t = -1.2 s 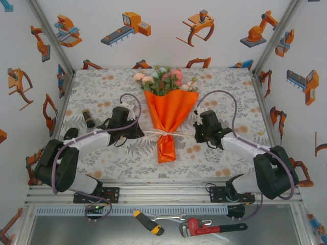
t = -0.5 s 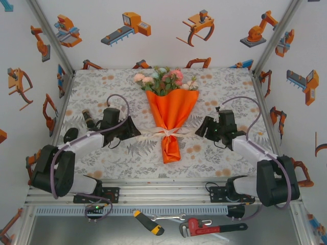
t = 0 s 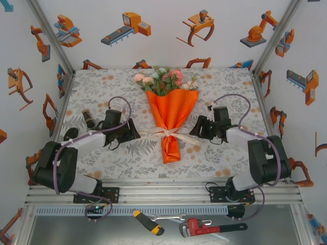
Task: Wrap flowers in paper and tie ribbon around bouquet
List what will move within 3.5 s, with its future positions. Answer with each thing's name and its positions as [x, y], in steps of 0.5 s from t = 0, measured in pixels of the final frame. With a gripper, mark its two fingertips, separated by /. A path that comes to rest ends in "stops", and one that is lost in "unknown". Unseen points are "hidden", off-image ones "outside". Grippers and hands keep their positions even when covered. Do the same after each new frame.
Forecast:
robot's left gripper: [128, 132]/[136, 129] [134, 128]/[140, 126] [135, 128]/[135, 128] [132, 130]/[132, 130] [114, 115]/[125, 113] [87, 125]/[105, 122] [90, 117]/[107, 114] [90, 116]/[107, 113]
robot's right gripper: [194, 127]/[201, 129] [189, 132]/[197, 134] [195, 133]/[195, 133] [204, 132]/[204, 132] [221, 114]/[235, 120] [229, 121]/[245, 126] [226, 116]/[243, 120] [226, 116]/[243, 120]

